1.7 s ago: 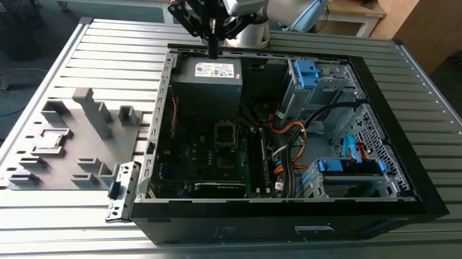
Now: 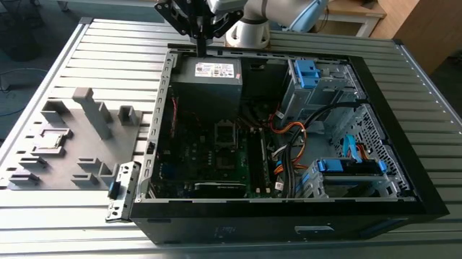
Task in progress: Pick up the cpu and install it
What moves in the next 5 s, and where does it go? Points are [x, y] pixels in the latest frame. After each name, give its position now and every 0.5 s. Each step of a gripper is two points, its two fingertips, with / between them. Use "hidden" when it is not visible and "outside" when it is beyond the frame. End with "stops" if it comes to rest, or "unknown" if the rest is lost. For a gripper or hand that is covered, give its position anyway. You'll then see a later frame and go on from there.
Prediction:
gripper: [203, 57]/[202, 57] [197, 56]/[197, 56] [189, 56]/[189, 56] [182, 55]/[182, 55] [177, 55]/[177, 55] [171, 54]/[171, 54] [166, 53]/[165, 53] [160, 53]/[159, 53] [153, 52]/[153, 52] [147, 52]/[147, 52] [142, 51]/[141, 51]

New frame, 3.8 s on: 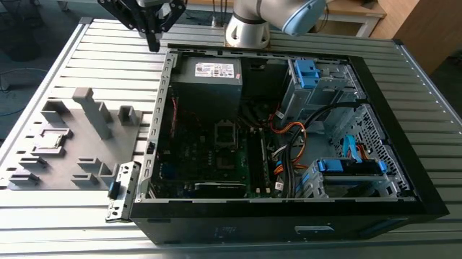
gripper: [156, 52]/[156, 52] [149, 52]/[149, 52] [144, 51]/[143, 51] [139, 51]/[139, 51] [134, 51]/[133, 50] [128, 50]/[128, 50] [122, 49]/[122, 49] [115, 49]/[115, 49] [109, 49]/[108, 49] [103, 49]/[102, 49] [96, 49]/[96, 49]

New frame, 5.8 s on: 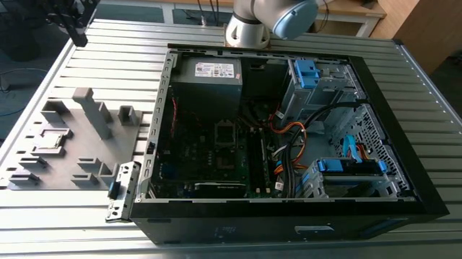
gripper: [84, 49]/[83, 49] [76, 50]/[75, 50] [69, 50]/[68, 50] [63, 51]/[63, 51] [61, 51]/[60, 51] [61, 51]/[60, 51] [59, 51]/[59, 51] [57, 51]/[57, 51] stops

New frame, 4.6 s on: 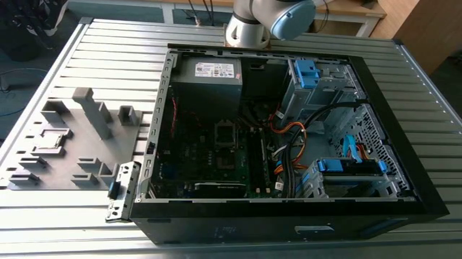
gripper: [56, 52]/[56, 52] [54, 52]/[54, 52] [51, 53]/[50, 53] [47, 54]/[46, 54] [42, 56]/[42, 56] [40, 57]/[40, 57] [40, 57]/[40, 57] [41, 61]/[41, 61] [42, 66]/[42, 66] [45, 70]/[44, 70] [46, 74]/[46, 74]

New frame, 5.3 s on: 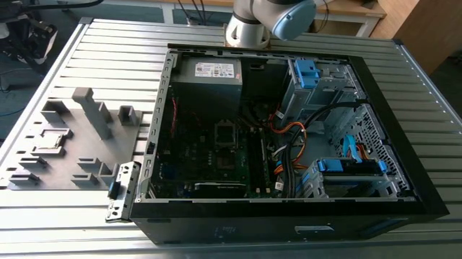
gripper: [47, 77]/[46, 77] [47, 82]/[46, 82] [46, 87]/[46, 87] [46, 93]/[46, 93] [47, 98]/[46, 98] [47, 101]/[46, 101] [47, 101]/[46, 101] [47, 101]/[47, 101] [47, 100]/[46, 100] [44, 98]/[44, 98] [44, 97]/[43, 97]

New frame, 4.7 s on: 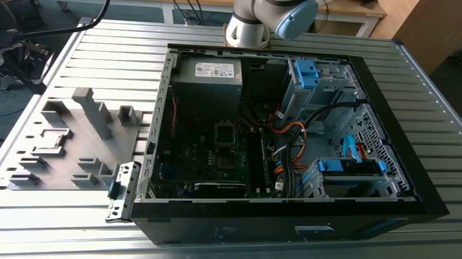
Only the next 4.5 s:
gripper: [44, 97]/[43, 97] [44, 97]/[43, 97] [44, 97]/[44, 97] [44, 96]/[44, 96] [44, 96]/[44, 96] [44, 96]/[44, 96] [43, 97]/[43, 97] [38, 97]/[38, 97] [35, 99]/[34, 99] [33, 100]/[32, 100]

